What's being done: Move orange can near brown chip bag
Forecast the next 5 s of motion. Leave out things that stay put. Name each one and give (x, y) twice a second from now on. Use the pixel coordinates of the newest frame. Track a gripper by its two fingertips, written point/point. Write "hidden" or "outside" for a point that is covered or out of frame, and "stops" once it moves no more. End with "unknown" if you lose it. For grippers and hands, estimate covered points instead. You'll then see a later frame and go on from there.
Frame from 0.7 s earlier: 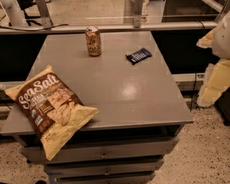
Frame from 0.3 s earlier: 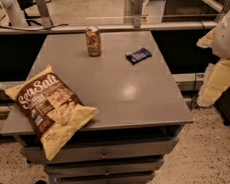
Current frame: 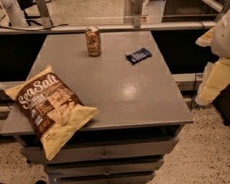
robot gripper: (199, 102)/(197, 43) (178, 90)/(181, 37) (156, 79)/(165, 33) (136, 70)/(150, 30) (124, 65)/(142, 28) (117, 64)/(135, 29) (106, 62)/(125, 31) (96, 58)/(115, 32) (91, 52)/(109, 30) (88, 46)/(100, 31) (88, 43)/(94, 34)

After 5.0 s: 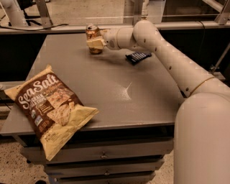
orange soda can: (94, 39) (92, 45) (90, 50) (89, 52) (87, 55) (84, 60) (80, 69) (77, 75) (74, 77) (75, 79) (75, 80)
robot gripper: (88, 43)/(94, 34) (86, 49)/(92, 40) (84, 55)/(89, 45) (82, 58)/(88, 48) (81, 61)/(86, 50) (78, 66)/(83, 55) (75, 75)/(80, 63) (73, 82)/(77, 69) (71, 85)/(74, 71) (75, 88)/(75, 69) (86, 95)/(79, 61)

